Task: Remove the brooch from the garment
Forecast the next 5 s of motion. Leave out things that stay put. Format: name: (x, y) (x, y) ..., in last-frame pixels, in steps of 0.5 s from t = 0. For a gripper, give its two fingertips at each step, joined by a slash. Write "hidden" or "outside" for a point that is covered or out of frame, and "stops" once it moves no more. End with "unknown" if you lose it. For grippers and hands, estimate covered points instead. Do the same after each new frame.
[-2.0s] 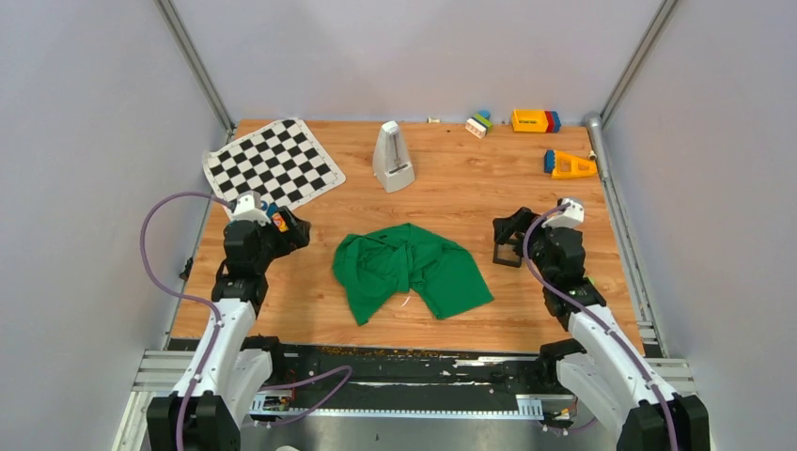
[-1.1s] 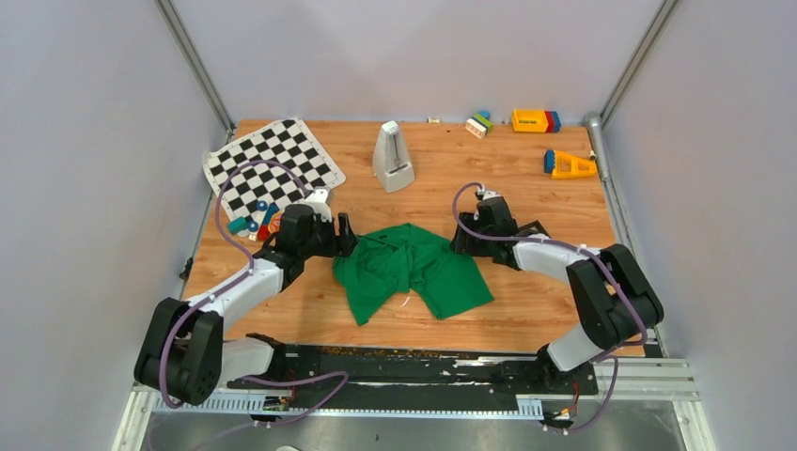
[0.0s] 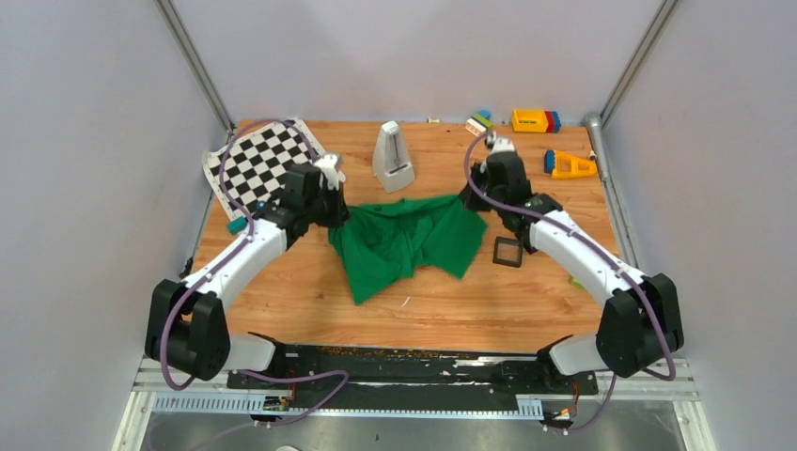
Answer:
green garment: (405, 242) (411, 157) (463, 238) (486, 257) (491, 259) (492, 259) (484, 253) (467, 239) (433, 234) (393, 247) (435, 131)
robot's left gripper: (349, 214)/(349, 214) (303, 143)/(314, 144) (341, 218)/(365, 222) (413, 268)/(427, 277) (465, 283)/(472, 288) (479, 259)/(486, 263) (471, 257)/(479, 260) (460, 239)/(460, 239) (356, 175)/(356, 175) (332, 176)/(332, 176) (319, 59)/(319, 59)
robot's right gripper: (462, 195)/(463, 195) (503, 105)/(503, 105) (481, 147)/(482, 147) (513, 213)/(513, 213) (567, 198)/(568, 198) (568, 198)/(569, 198) (571, 199)/(572, 200) (557, 200)/(558, 200) (526, 210)/(526, 210) (489, 223)/(489, 223) (553, 60)/(553, 61)

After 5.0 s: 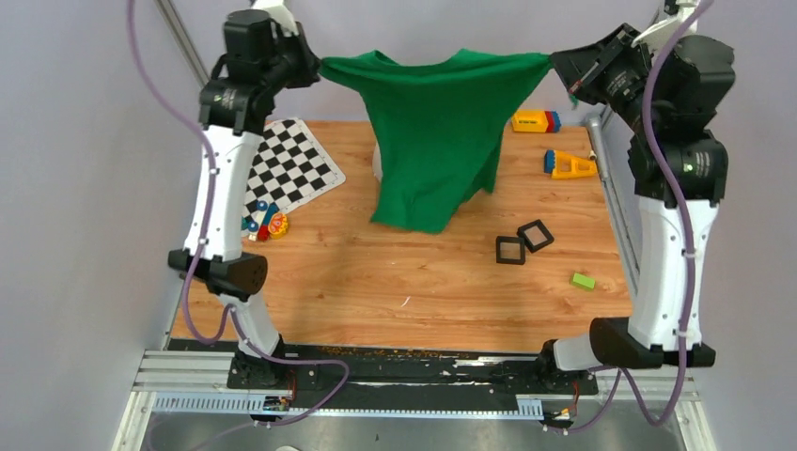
green garment: (436, 128) (415, 209) (407, 244) (400, 252) (400, 252) (401, 252) (412, 255) (420, 258) stops
silver brooch: hidden hidden (350, 234) (349, 235) (349, 236) (352, 238) (372, 249) (388, 258) stops
red leaf brooch: hidden hidden hidden (333, 262) (333, 262) (334, 262) (355, 269) (370, 274) stops
robot's left gripper: (323, 62)/(323, 62) (321, 166)/(321, 166) (284, 233)/(284, 233) (279, 245)/(306, 232) (305, 232)/(329, 225) (333, 227)/(345, 224) (348, 240)/(348, 240) (352, 237)/(369, 235) (370, 248)/(372, 248) (374, 242)/(377, 243) (374, 240)/(381, 243)
robot's right gripper: (555, 58)/(556, 58) (441, 282)/(442, 282) (440, 330)/(448, 330) (399, 270)/(425, 269) (370, 249)/(395, 245) (388, 260)/(390, 259) (414, 275)/(414, 275) (414, 270)/(430, 268) (396, 265)/(408, 261) (402, 271)/(403, 270) (400, 262)/(407, 258)

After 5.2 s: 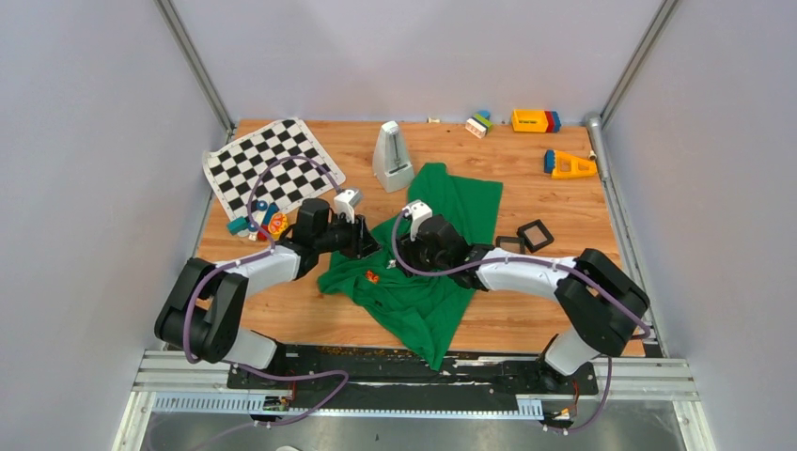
silver brooch: (392, 263) (395, 263) (399, 259) (399, 259) (399, 261) (395, 258) (382, 248) (384, 249) (393, 248) (398, 245) (390, 256)
red leaf brooch: (372, 277) (374, 275) (380, 275) (382, 277) (382, 280) (380, 283) (379, 279) (380, 279) (384, 279) stops
robot's left gripper: (375, 244)/(381, 247) (371, 243)/(379, 245) (370, 240)/(378, 243) (385, 243)/(390, 247) (398, 256)/(401, 259) (399, 253)/(399, 253) (378, 242)/(378, 242) (382, 241)/(382, 241) (392, 247)/(392, 247) stops
robot's right gripper: (398, 264)/(408, 258) (409, 269)/(411, 268) (410, 258)/(411, 257) (404, 268)/(404, 267) (404, 268)/(404, 268) (403, 265)/(403, 265) (401, 259)/(402, 258) (389, 280)/(410, 257) (402, 265)/(402, 265) (408, 261)/(409, 260) (402, 266)/(402, 266)

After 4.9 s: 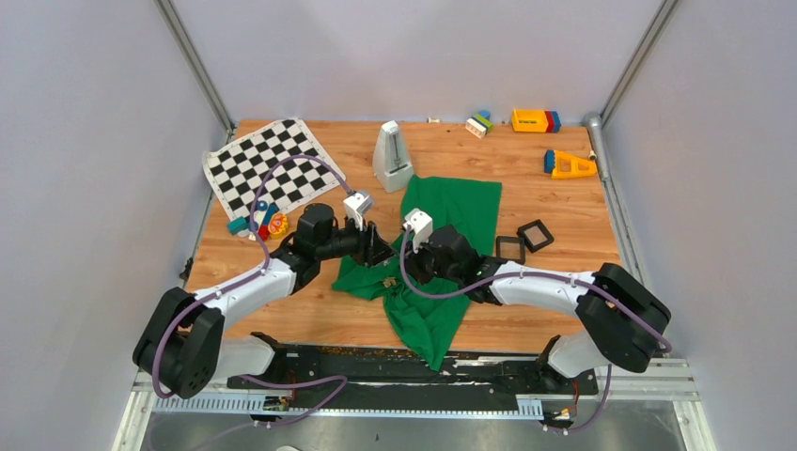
silver brooch: (390, 255) (389, 257) (389, 254) (389, 245) (396, 222) (401, 224) (407, 229) (409, 230) (411, 232) stops
red leaf brooch: (389, 282) (389, 282) (389, 281) (389, 278) (390, 258) (395, 260) (401, 263) (402, 264) stops
robot's left gripper: (389, 245)/(397, 252) (389, 247)/(391, 248) (390, 254)/(390, 254) (388, 238)/(388, 238) (391, 217)/(391, 217) (399, 221)/(399, 221) (404, 225)/(404, 225) (405, 227)/(405, 227) (408, 229)/(408, 229) (411, 232)/(411, 232) (415, 231)/(415, 231)
robot's right gripper: (402, 266)/(402, 265) (402, 266)/(402, 265) (401, 267)/(403, 265) (395, 270)/(399, 266) (406, 233)/(425, 225) (405, 236)/(414, 233) (409, 236)/(414, 232) (410, 238)/(414, 234) stops

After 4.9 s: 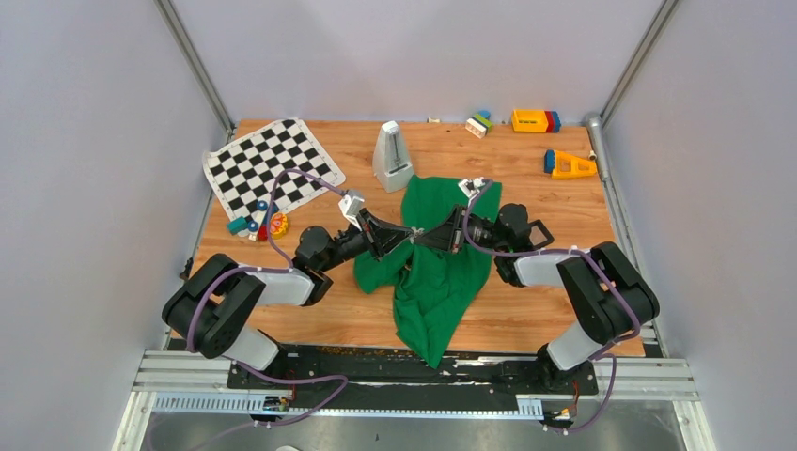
silver brooch: (416, 233) (419, 232) (410, 229) (397, 231) (395, 232) (398, 230) (398, 222) (405, 228) (409, 231) stops
robot's left gripper: (414, 231)/(414, 231) (418, 230)/(418, 230) (407, 225)/(407, 225) (397, 229)/(397, 229) (393, 226)/(393, 226) (399, 225)/(399, 225) (392, 214)/(392, 214) (399, 220)/(399, 220) (405, 223)/(405, 223) stops
robot's right gripper: (414, 238)/(415, 237) (416, 238)/(417, 237) (413, 240)/(415, 237) (410, 240)/(410, 240) (428, 227)/(440, 225) (417, 228)/(437, 218) (415, 252)/(429, 225) (409, 252)/(426, 225) (410, 246)/(428, 221) (409, 249)/(426, 223) (416, 257)/(434, 229)

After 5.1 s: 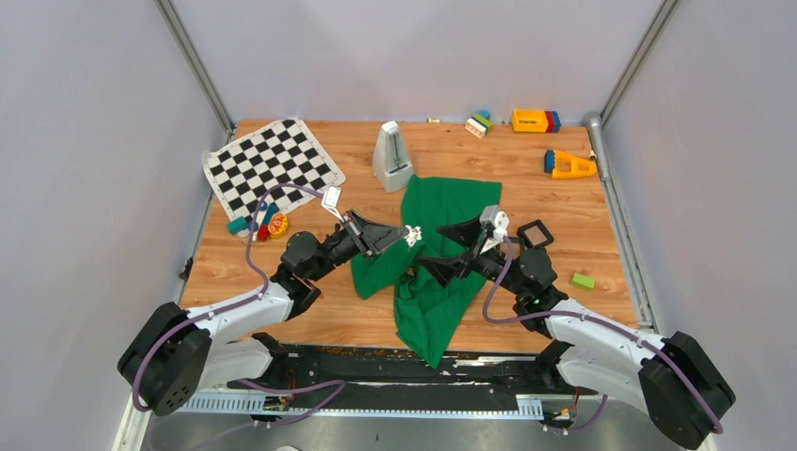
silver brooch: (413, 234) (417, 237) (422, 238) (424, 239) (426, 242) (426, 244) (430, 245) (433, 240) stops
robot's left gripper: (407, 228)/(407, 228) (410, 230)/(410, 230) (418, 232)/(418, 232) (418, 234)/(418, 234) (421, 241)/(421, 241) (423, 242)/(423, 242) (425, 239)/(425, 239) (429, 234)/(429, 234) stops
robot's right gripper: (416, 257)/(435, 229) (412, 254)/(431, 227) (414, 249)/(432, 224) (418, 244)/(431, 227) (414, 245)/(427, 228) (412, 246)/(426, 228) (434, 237)/(444, 230) (438, 242)/(443, 241) (436, 242)/(440, 242) (433, 241)/(437, 242) (444, 236)/(449, 237)

